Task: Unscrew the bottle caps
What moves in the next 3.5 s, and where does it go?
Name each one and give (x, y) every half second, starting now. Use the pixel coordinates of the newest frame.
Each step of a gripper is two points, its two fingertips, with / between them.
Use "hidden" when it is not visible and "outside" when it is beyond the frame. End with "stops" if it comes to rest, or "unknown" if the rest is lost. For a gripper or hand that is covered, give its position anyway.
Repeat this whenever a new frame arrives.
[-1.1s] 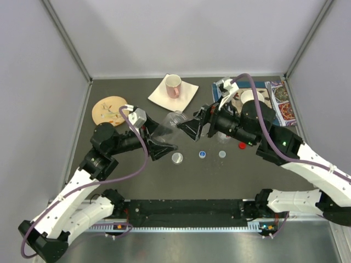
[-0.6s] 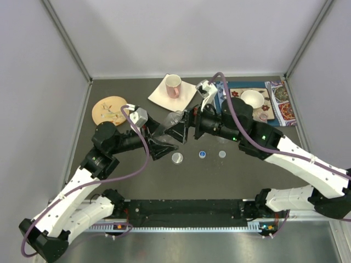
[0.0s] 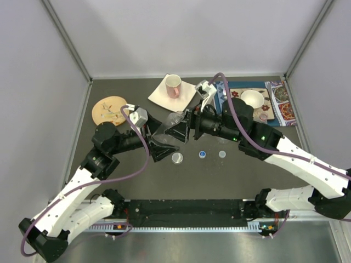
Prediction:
clear plastic wide-mouth bottle: (167, 127) (172, 117) (172, 122) (172, 126) (172, 131) stops
robot's left gripper: (173, 129)/(179, 147) (140, 125)/(157, 134) (116, 139)/(136, 140) (116, 142)/(136, 143) (118, 143)/(138, 145) stops
robot's right gripper: (166, 129)/(176, 122) (171, 117)/(184, 108) (165, 121)/(178, 113) (166, 126)/(178, 119) (167, 130)/(179, 124) (165, 131)/(181, 124) (165, 131)/(181, 123) (163, 118)/(181, 110)

